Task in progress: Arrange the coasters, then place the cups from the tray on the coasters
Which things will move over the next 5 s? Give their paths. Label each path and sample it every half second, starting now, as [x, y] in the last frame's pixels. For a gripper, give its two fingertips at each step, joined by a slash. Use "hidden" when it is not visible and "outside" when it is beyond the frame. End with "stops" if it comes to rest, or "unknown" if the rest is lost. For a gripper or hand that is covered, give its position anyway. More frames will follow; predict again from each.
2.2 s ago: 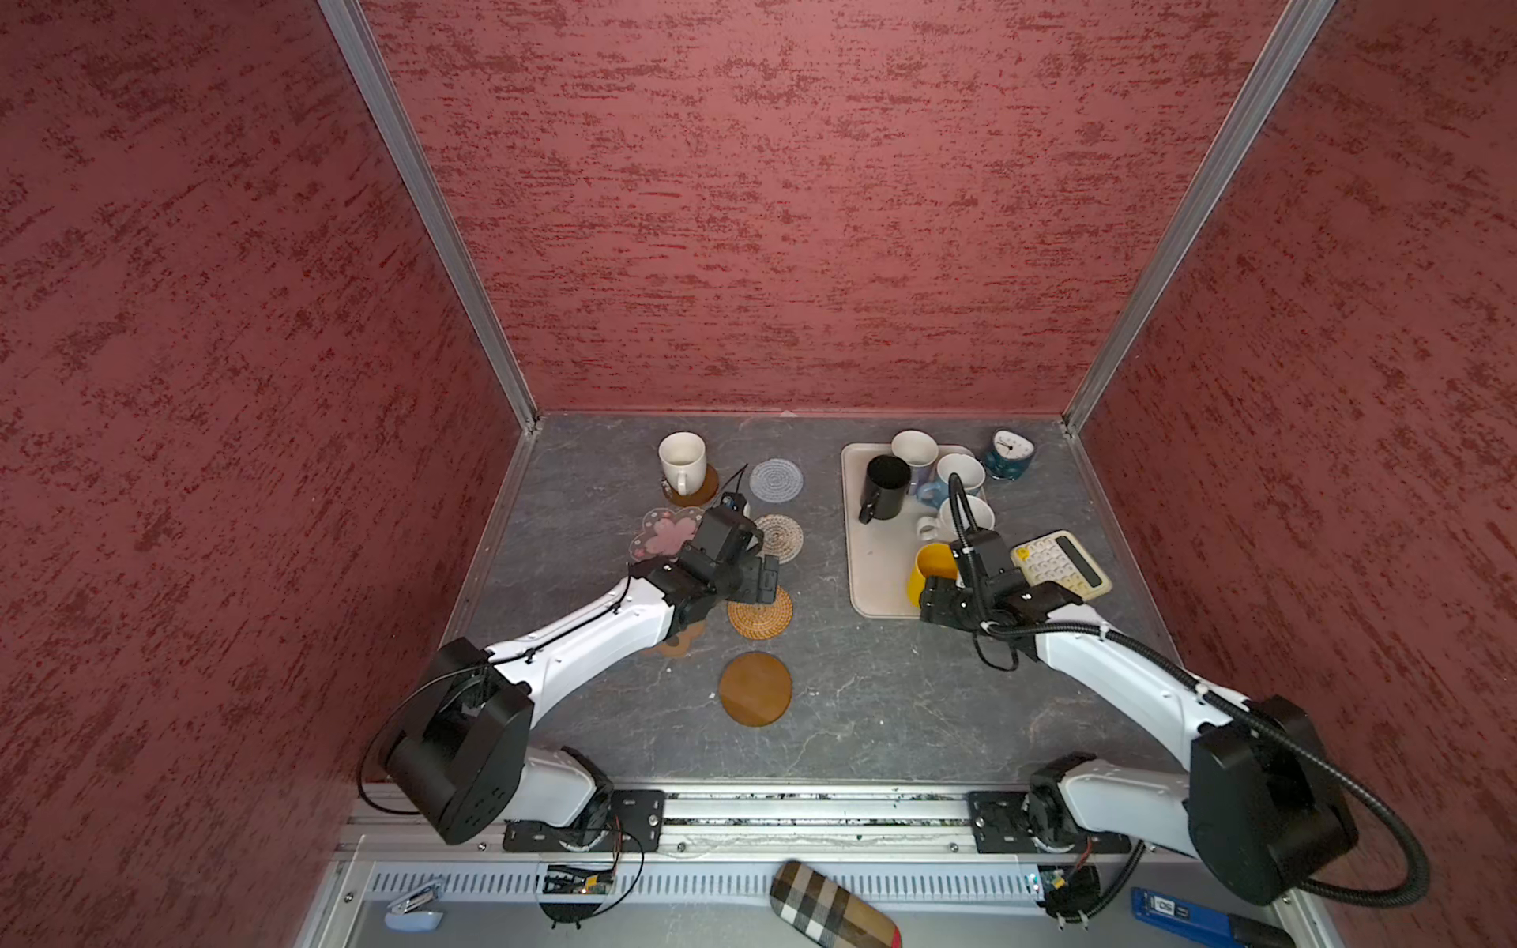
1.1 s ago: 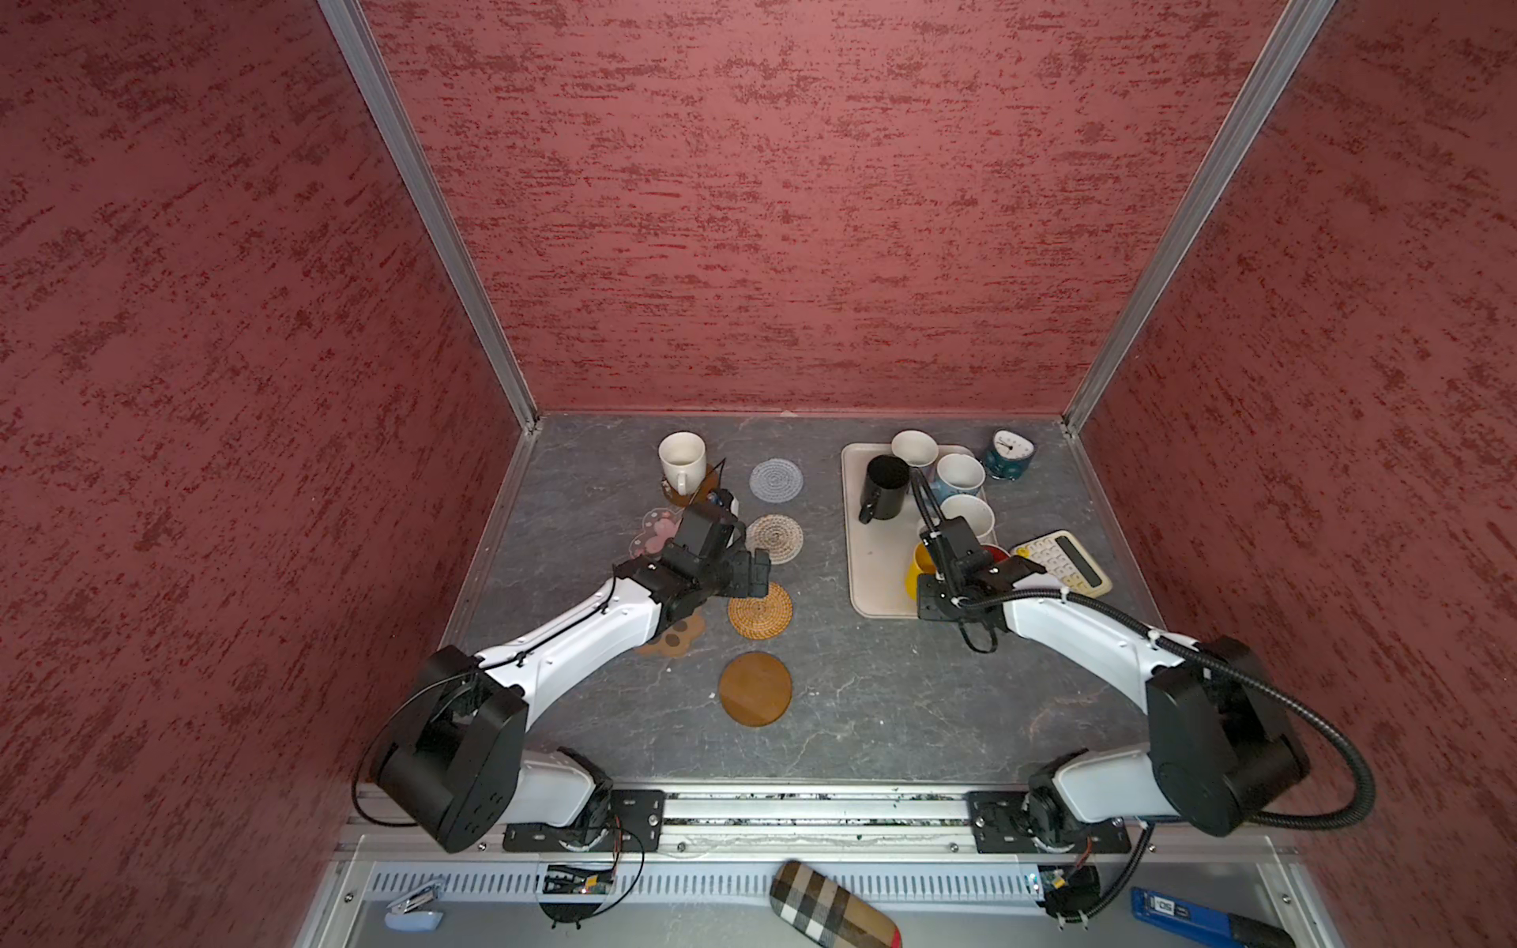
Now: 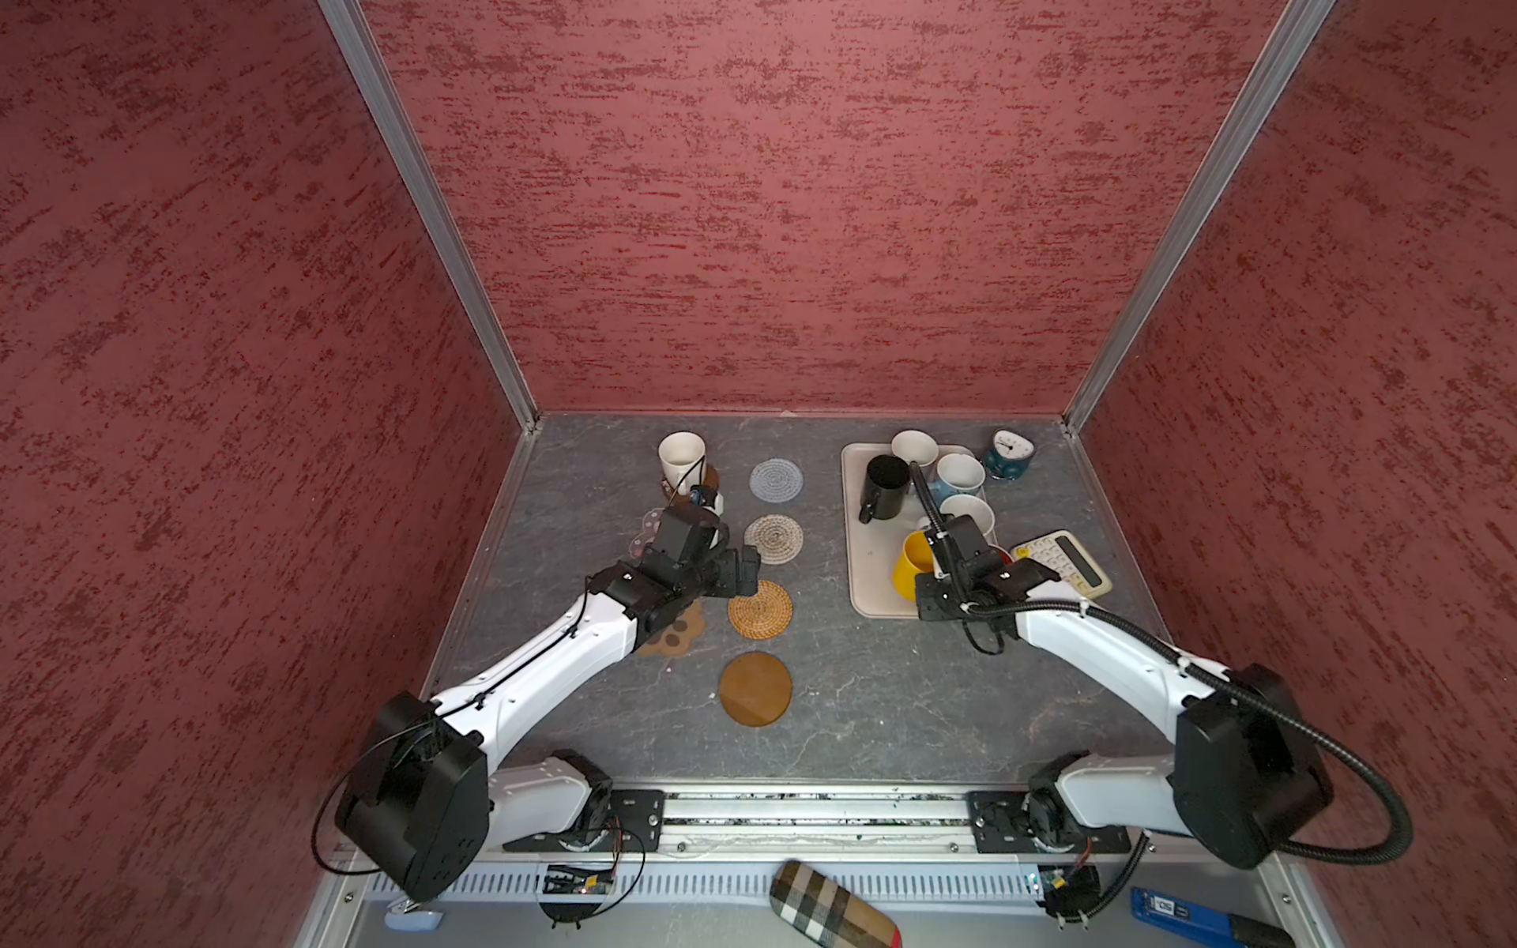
yellow mug: [917, 564] [877, 555] [823, 533] [793, 501] [769, 472] stops
robot's left gripper: [702, 556]/[758, 560] [680, 557]/[737, 553] [667, 562]/[724, 554] [665, 572]/[721, 562] [669, 564]/[723, 552] [675, 549]/[727, 537] [675, 548]/[727, 536] [675, 548]/[727, 537] [676, 545]/[731, 536] [698, 537]/[759, 537] [744, 522]/[802, 532]
robot's right gripper: [926, 596]/[935, 596] [888, 587]/[897, 585] [837, 561]/[845, 558] [802, 527]/[809, 524] [787, 488]/[794, 485] [791, 478]/[798, 475] [793, 480]/[799, 477] [782, 476]/[804, 467] [776, 471]/[813, 457] [809, 460]/[856, 446] [862, 510]/[917, 500]

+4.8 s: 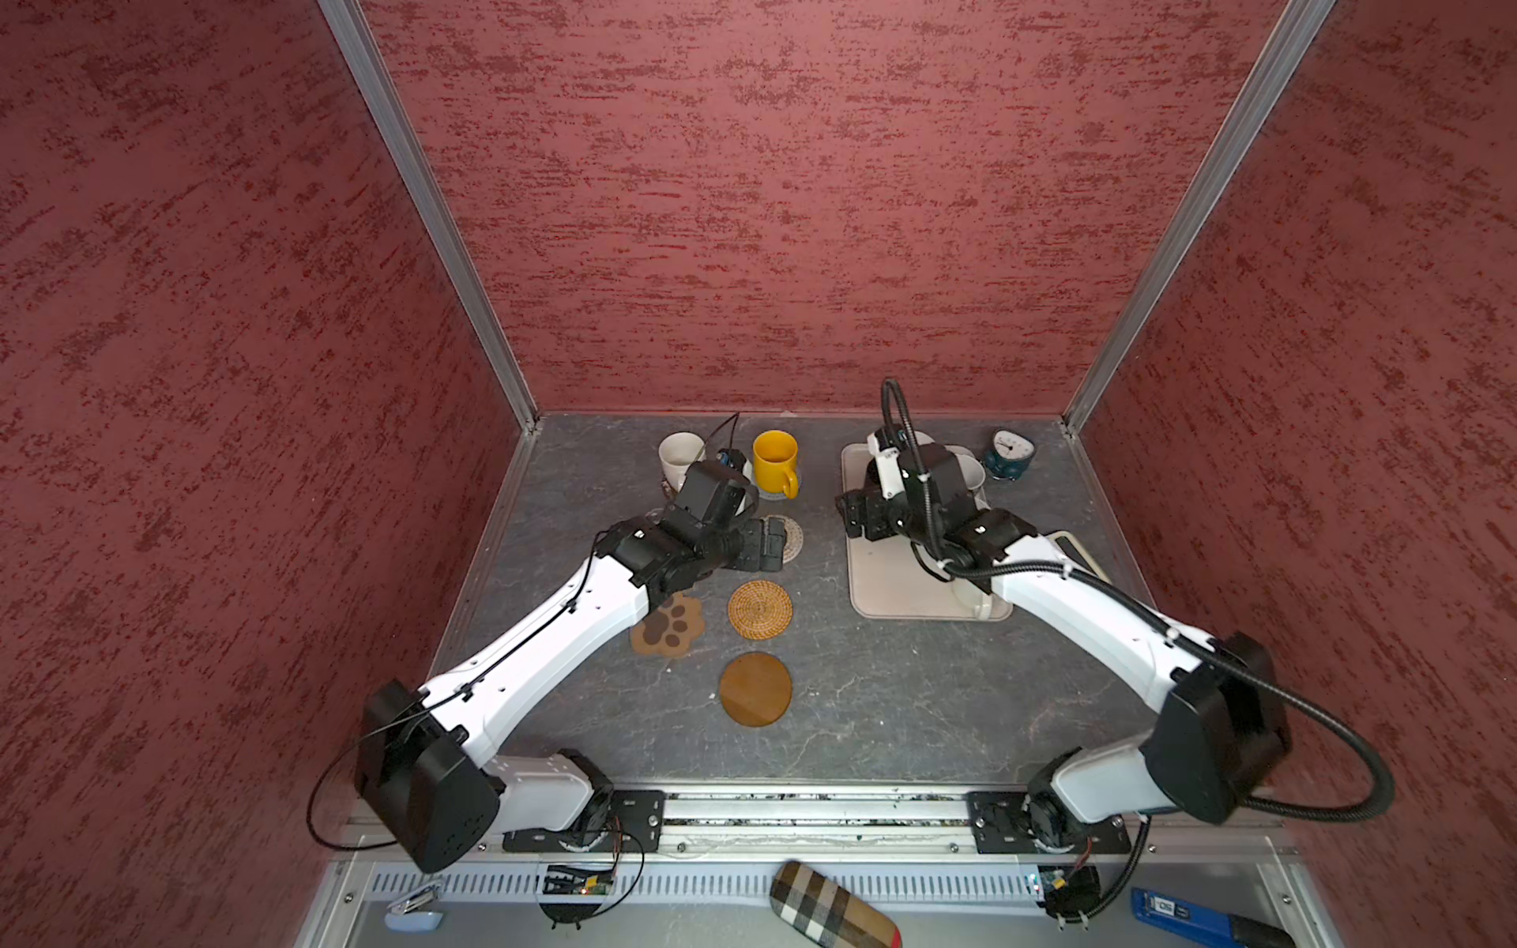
black mug: [884, 488] [884, 488] [884, 488] [884, 488] [884, 488] [884, 488] [882, 486] [882, 486] [871, 481] [832, 488] [744, 502]
robot's left gripper: [724, 531]/[784, 537] [773, 505]/[829, 518] [816, 492]/[861, 506] [849, 495]/[887, 512] [852, 498]/[880, 511] [862, 501]/[878, 508] [866, 503]/[873, 506] [865, 504]/[872, 508] [858, 492]/[866, 496] [811, 512]/[820, 517] [730, 537]/[740, 539]
robot's right gripper: [839, 499]/[889, 487] [899, 517]/[955, 516] [950, 518]/[1006, 530] [957, 527]/[1014, 541] [959, 532]/[1016, 547] [960, 532]/[1016, 548] [958, 533]/[1013, 549] [956, 533]/[1011, 549] [959, 525]/[1015, 540] [917, 537]/[965, 545] [894, 537]/[938, 542]

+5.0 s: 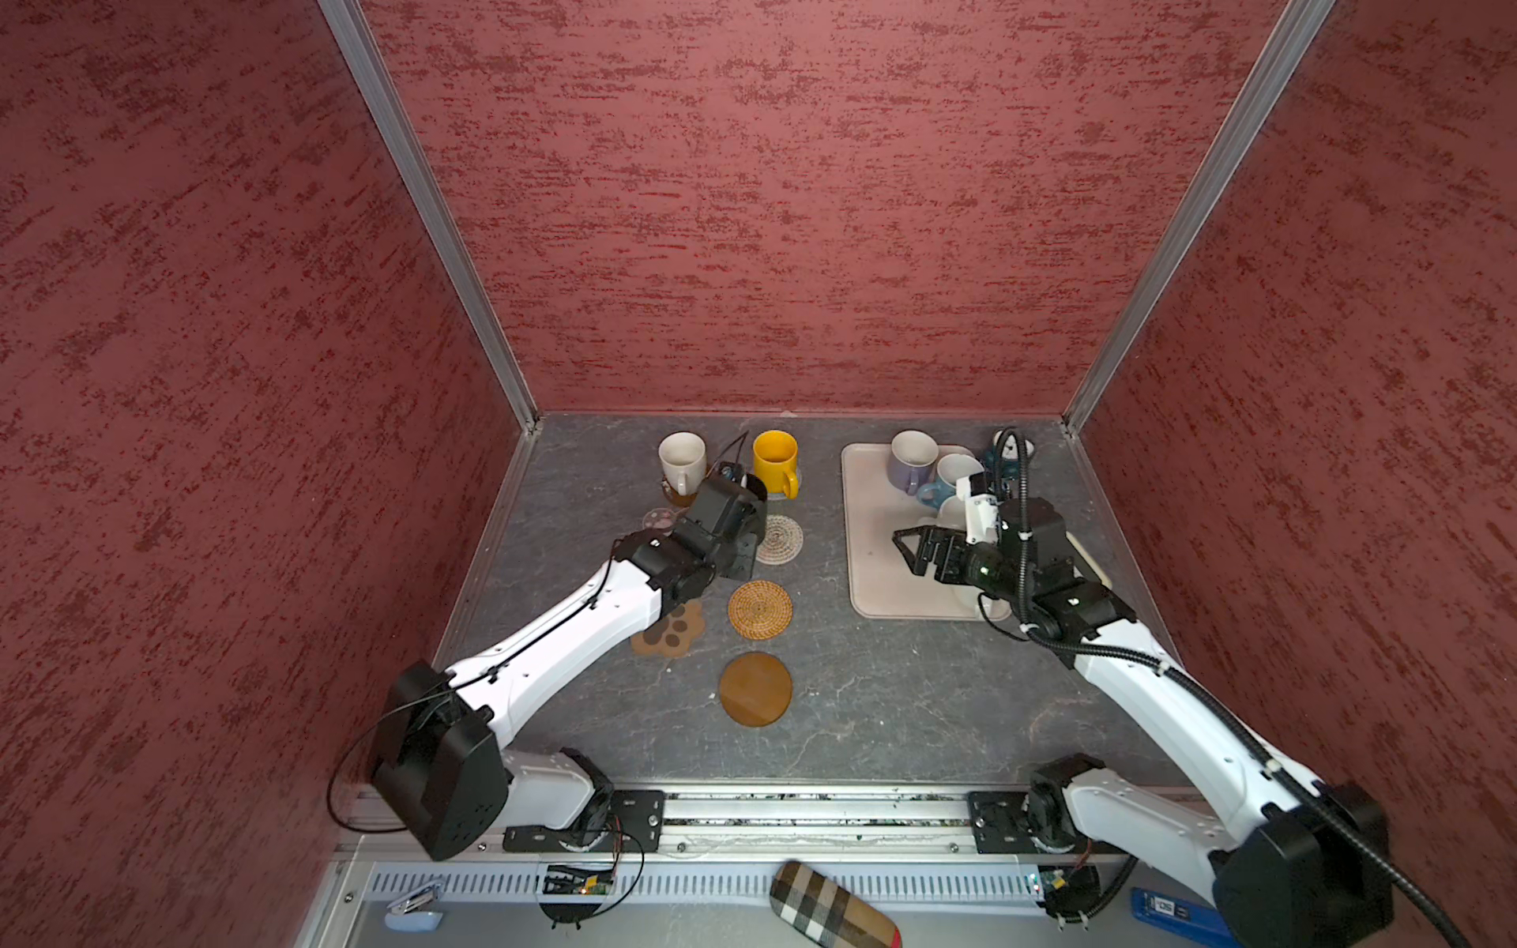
black mug: [744, 502] [684, 522] [665, 524] stops
robot's left gripper: [730, 537]/[740, 539] [676, 555]/[685, 555] [658, 557]/[667, 556] [653, 553]/[662, 551] [657, 549]/[665, 548] [663, 536]/[671, 534] [663, 540]/[671, 539] [662, 538]/[672, 536] [657, 534]/[690, 529] [639, 523]/[692, 514] [660, 532]/[719, 528]
robot's right gripper: [894, 537]/[938, 542] [866, 529]/[909, 531] [845, 523]/[886, 523] [837, 521]/[876, 521] [837, 522]/[876, 523] [835, 520]/[871, 521] [832, 520]/[868, 521] [832, 519]/[867, 520] [832, 520]/[867, 522] [858, 521]/[898, 529] [906, 536]/[955, 549]

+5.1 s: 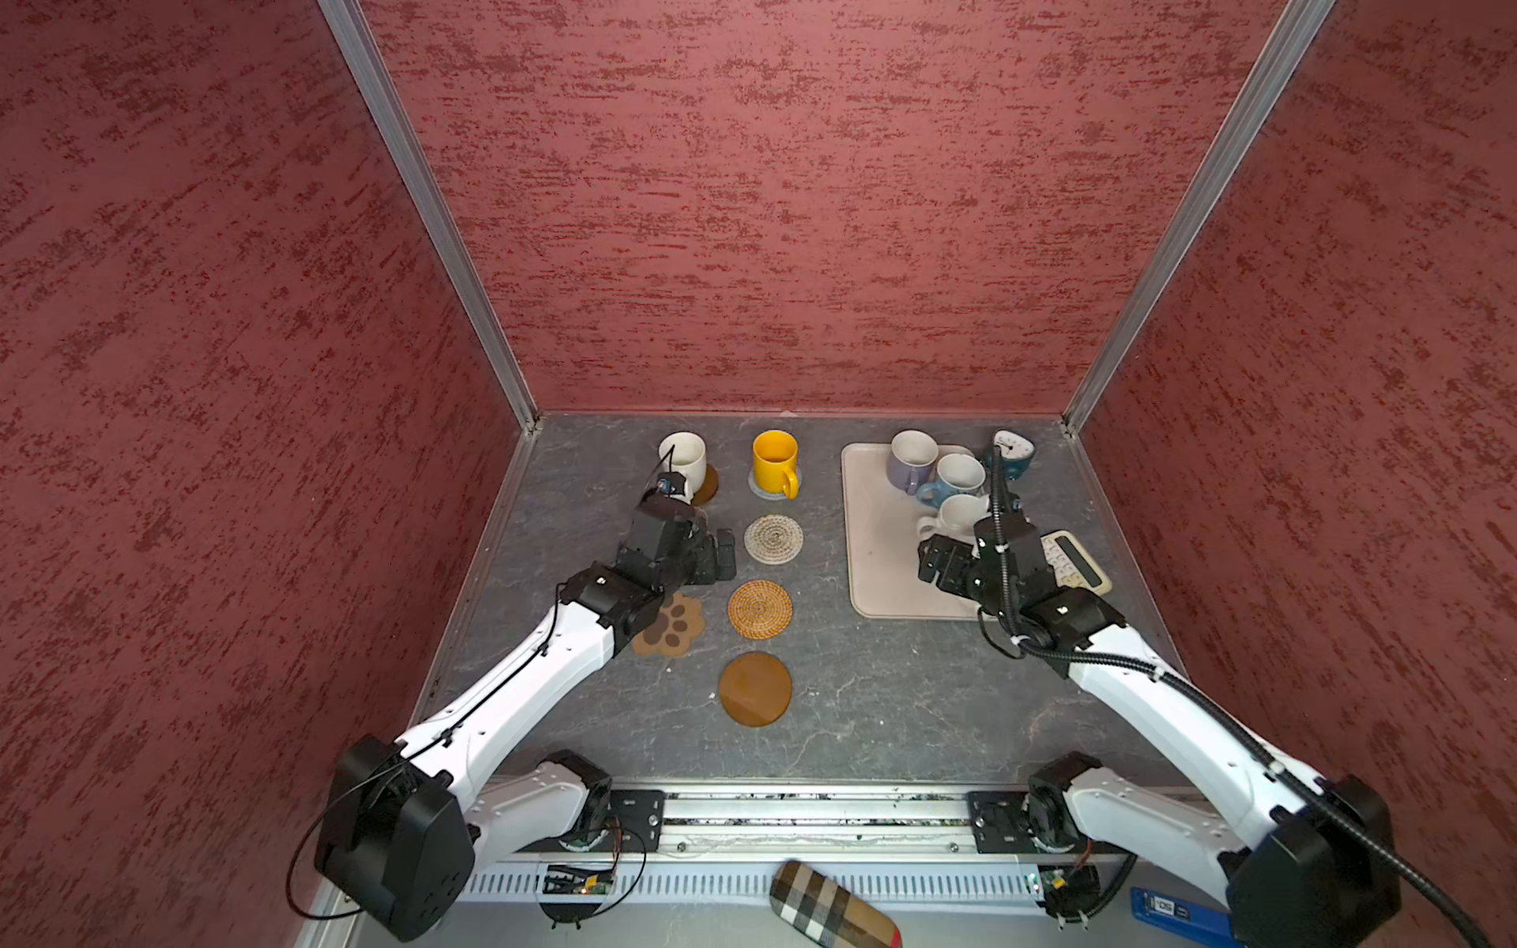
white mug with red interior: [979, 583] [979, 583] [979, 583] [979, 583] [979, 583] [979, 583] [977, 582] [968, 579] [955, 580] [912, 585] [864, 568]
robot's left gripper: [672, 540]/[731, 539] [697, 551]/[754, 552] [701, 552]/[758, 554] [705, 554]/[760, 556] [705, 551]/[760, 553] [704, 551]/[759, 552] [704, 551]/[759, 552] [703, 547]/[759, 549] [695, 547]/[753, 547] [681, 559]/[738, 555] [665, 570]/[723, 563]
robot's right gripper: [920, 547]/[972, 563] [952, 569]/[996, 587] [959, 579]/[1004, 598] [960, 589]/[1000, 605] [961, 595]/[990, 606] [966, 600]/[984, 605] [968, 599]/[977, 602] [970, 593]/[978, 595] [953, 606]/[961, 608] [911, 624]/[918, 624] [868, 600]/[875, 598]

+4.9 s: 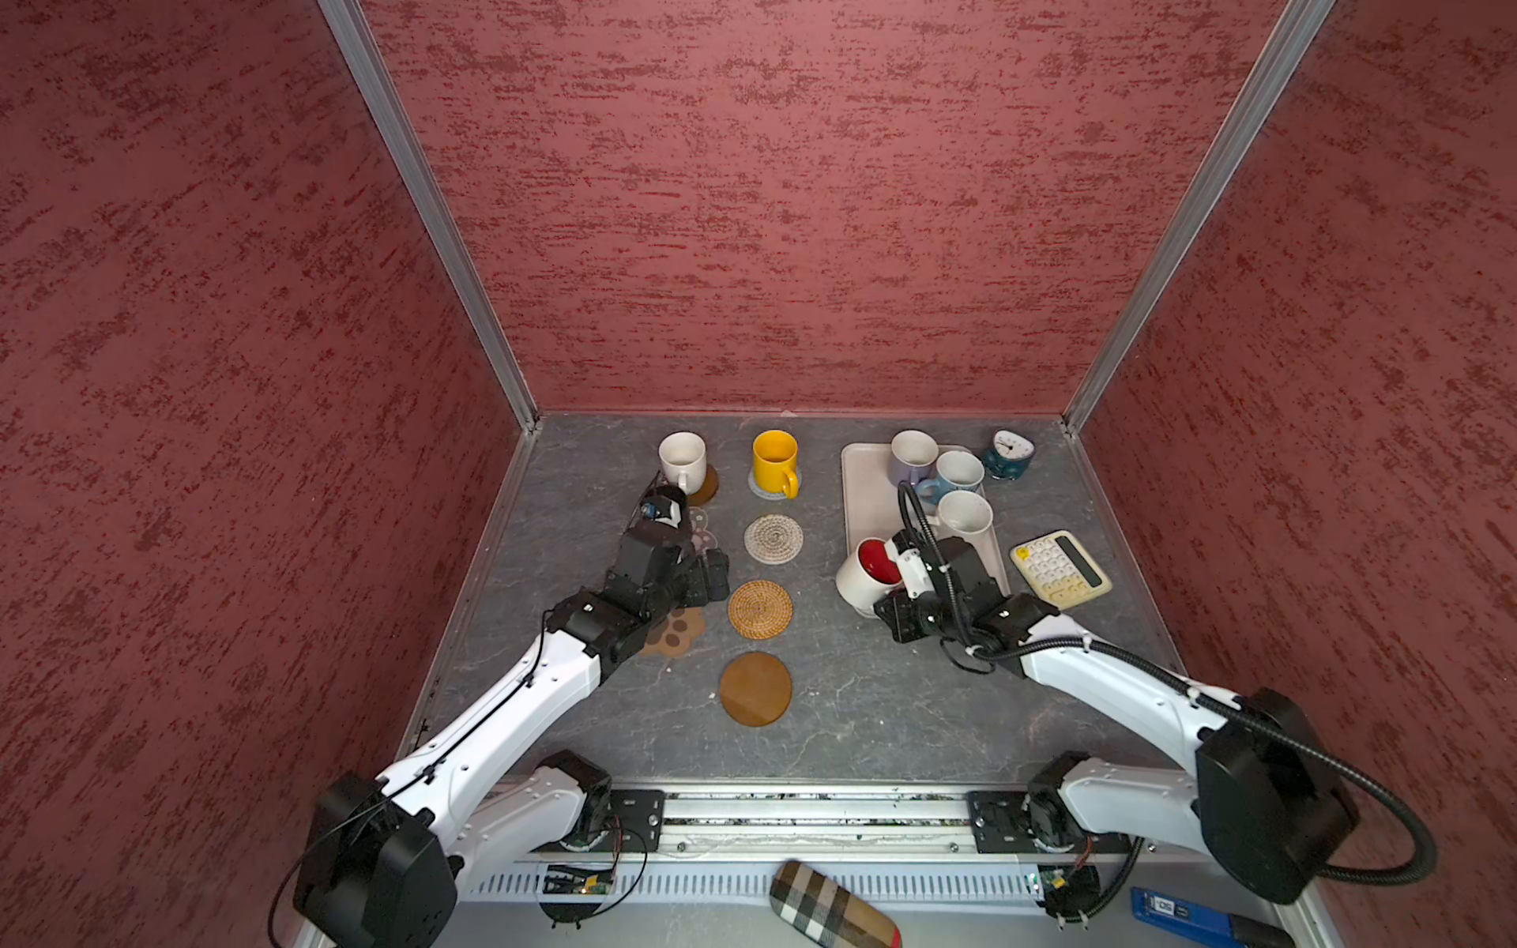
white mug with red interior: [870, 574] [839, 544] [812, 530] [788, 525] [778, 524] stops
robot's left gripper: [668, 567]/[726, 560] [661, 575]/[718, 567] [665, 570]/[721, 562] [669, 569]/[724, 561] [668, 572]/[724, 565] [668, 572]/[724, 565] [669, 572]/[724, 565] [669, 569]/[724, 563] [682, 567]/[740, 567] [729, 548]/[786, 562] [798, 512]/[848, 535]
robot's right gripper: [875, 609]/[882, 607] [848, 575]/[855, 572] [822, 559]/[828, 555] [798, 548]/[804, 544] [795, 547]/[801, 543] [793, 547]/[799, 543] [791, 545]/[797, 541] [776, 545]/[798, 531] [781, 526]/[812, 508] [843, 522]/[881, 514] [917, 517]/[959, 522]

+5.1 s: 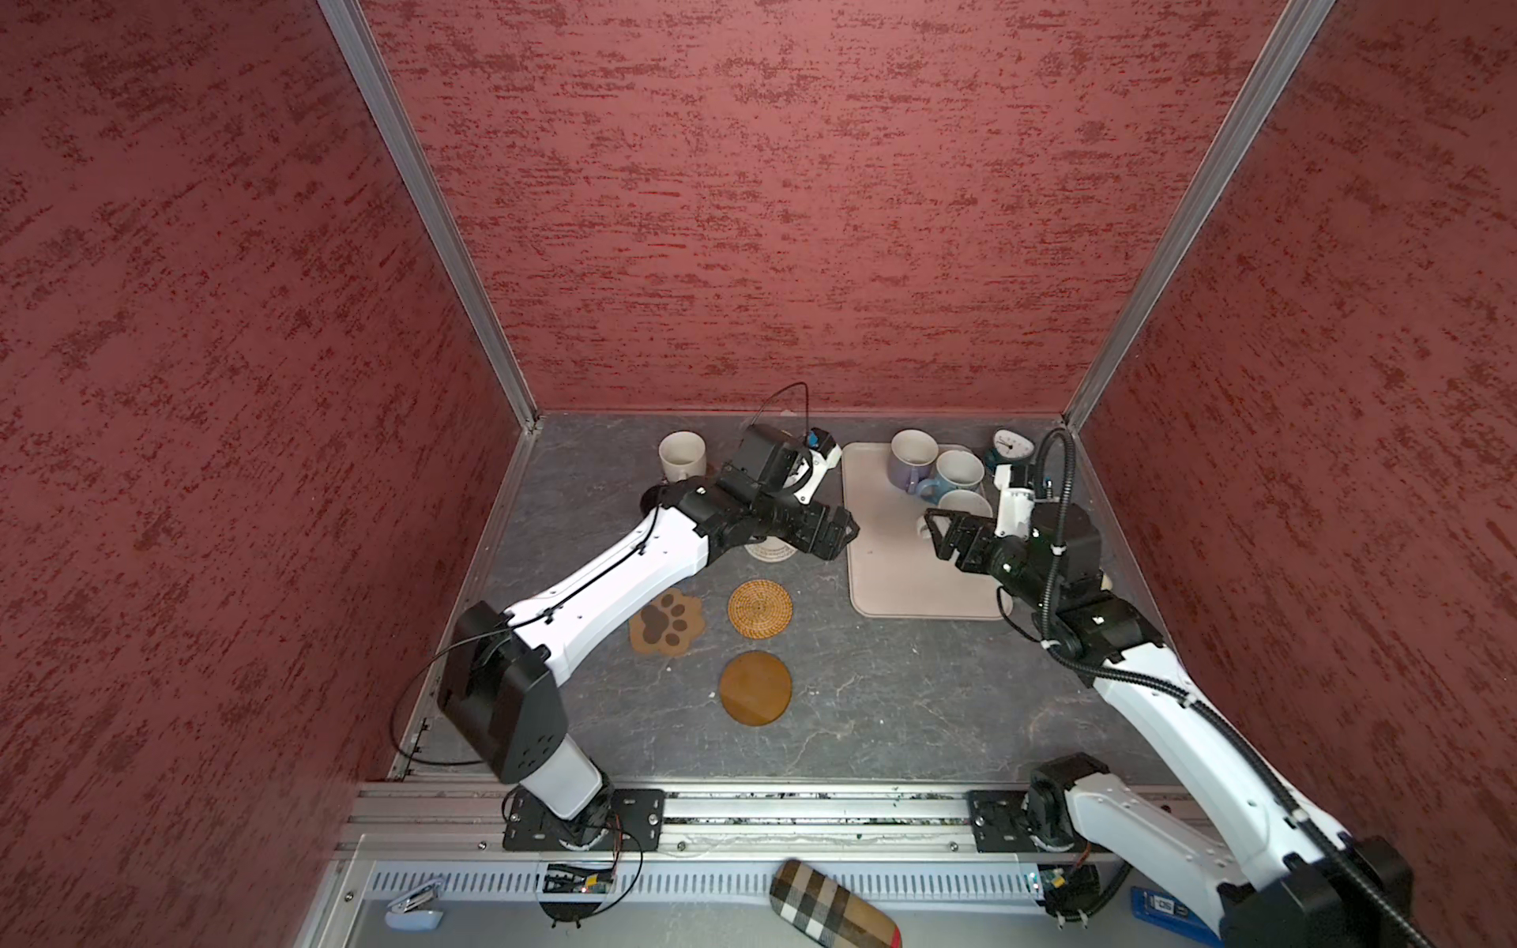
wide white mug: [955, 521] [955, 521] [955, 521] [955, 521] [957, 523] [961, 525] [959, 529] [940, 527] [880, 524] [780, 542] [697, 559]
robot's left gripper: [808, 509]/[856, 533] [873, 498]/[907, 526] [912, 506]/[937, 536] [919, 515]/[936, 536] [933, 519]/[943, 533] [939, 529]/[944, 536] [939, 531]/[944, 538] [915, 535]/[921, 543] [861, 526]/[869, 533] [753, 557]/[763, 561] [670, 593]/[681, 593]
robot's right gripper: [925, 515]/[967, 522] [982, 516]/[1022, 534] [1007, 522]/[1044, 548] [1005, 523]/[1042, 548] [1004, 523]/[1040, 547] [1002, 524]/[1039, 549] [1000, 524]/[1036, 548] [1005, 519]/[1040, 541] [953, 515]/[991, 529] [868, 501]/[909, 506] [837, 501]/[879, 503]

